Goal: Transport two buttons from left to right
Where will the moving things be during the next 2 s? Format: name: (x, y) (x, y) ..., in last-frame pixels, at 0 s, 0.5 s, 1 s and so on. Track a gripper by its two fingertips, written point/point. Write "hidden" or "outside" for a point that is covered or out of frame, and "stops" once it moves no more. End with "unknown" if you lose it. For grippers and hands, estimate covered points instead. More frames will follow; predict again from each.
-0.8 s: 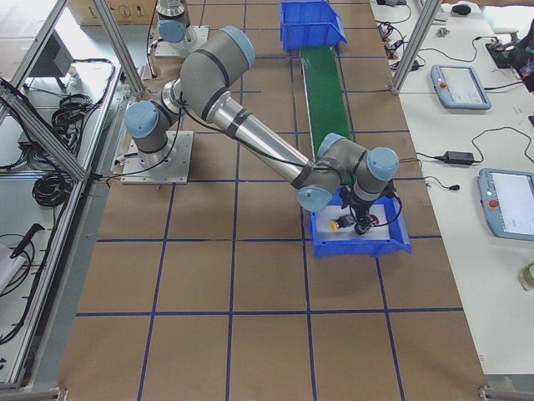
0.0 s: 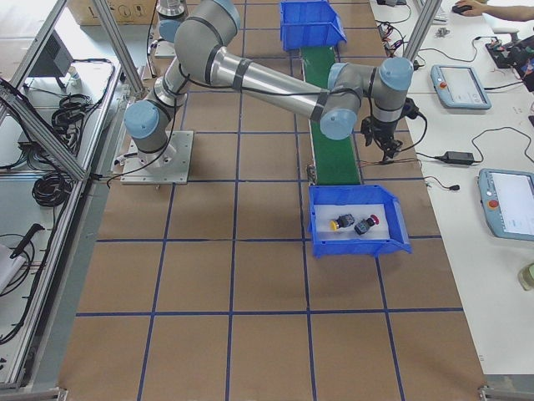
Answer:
robot gripper: (388, 161)/(385, 155) (362, 124)/(361, 118) (336, 89)/(336, 83) (323, 82)/(323, 77) (315, 79)/(315, 73)

